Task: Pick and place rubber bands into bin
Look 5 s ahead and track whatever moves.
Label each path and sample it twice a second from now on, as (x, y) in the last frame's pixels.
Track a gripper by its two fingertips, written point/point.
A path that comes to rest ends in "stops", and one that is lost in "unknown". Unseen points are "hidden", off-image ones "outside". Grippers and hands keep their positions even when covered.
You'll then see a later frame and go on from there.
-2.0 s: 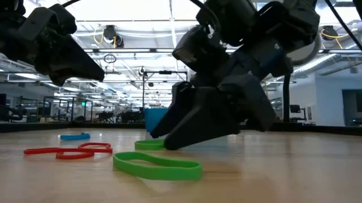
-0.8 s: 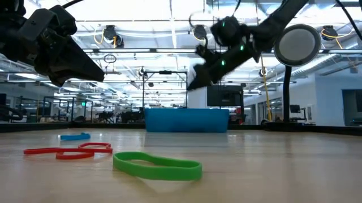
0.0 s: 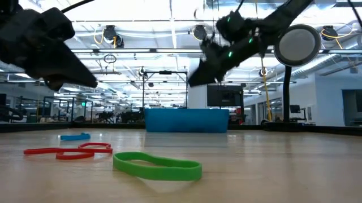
blue rubber band: (75, 136) (75, 136) (75, 136) (94, 121) (124, 95) (173, 72) (175, 79) hidden hidden hidden hidden
robot's left gripper: (97, 83)/(96, 79) (66, 103)/(61, 99) (73, 123)/(62, 122) (79, 138)/(76, 143) (115, 101)/(115, 101) (174, 58)/(174, 57) (175, 64)/(176, 64) (175, 88)/(177, 85) (150, 93)/(156, 89) (130, 65)/(128, 58) (95, 61)/(88, 51)
robot's right gripper: (188, 83)/(192, 86) (238, 64)/(228, 73) (257, 78)/(251, 83) (257, 78)/(251, 83) (257, 77)/(251, 83) (257, 78)/(252, 83) (257, 78)/(251, 83) (258, 79)/(252, 84) (259, 84)/(253, 89) (287, 57)/(270, 65) (234, 61)/(218, 70)

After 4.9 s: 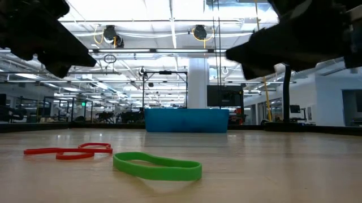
green rubber band: (157, 166) (151, 166) (148, 158) (160, 121) (173, 84) hidden hidden hidden hidden hidden hidden
red rubber band: (70, 151) (70, 151) (70, 151) (70, 151) (70, 151) (70, 151) (70, 151) (70, 151) (72, 151) (99, 110) (127, 90)
robot's left gripper: (96, 62)/(88, 52) (98, 61)/(93, 52) (98, 64)/(94, 56) (97, 68)/(93, 60) (93, 68)/(89, 60) (92, 69)/(88, 61) (88, 55)/(78, 47) (88, 108)/(60, 108) (82, 153)/(68, 156) (108, 95)/(108, 95) (168, 69)/(168, 69)
robot's right gripper: (250, 48)/(233, 57) (219, 146)/(183, 140) (184, 202)/(164, 182) (175, 128)/(175, 127) (177, 80)/(177, 80) (190, 99)/(194, 99) (185, 75)/(185, 80) (244, 87)/(237, 93) (283, 33)/(263, 49) (320, 0)/(292, 20) (282, 52)/(271, 61)

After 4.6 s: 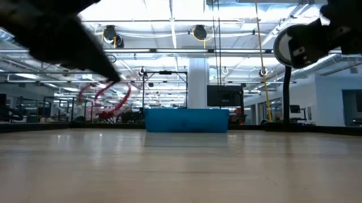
red rubber band: (105, 99) (132, 88) (159, 77) hidden hidden hidden hidden hidden hidden hidden hidden
robot's left gripper: (118, 81)/(118, 81) (172, 69)/(172, 69) (161, 77)/(167, 78) (157, 78)/(164, 80) (137, 68)/(137, 68) (101, 40)/(101, 40) (88, 46)/(88, 46) (81, 53)/(80, 53) (80, 63)/(80, 63) (83, 64)/(83, 63) (84, 46)/(83, 46)
robot's right gripper: (319, 12)/(292, 30) (282, 52)/(271, 61) (282, 54)/(271, 62) (285, 68)/(274, 75) (283, 76)/(278, 80) (302, 26)/(302, 26) (289, 37)/(289, 37) (278, 57)/(278, 57) (286, 67)/(286, 67) stops

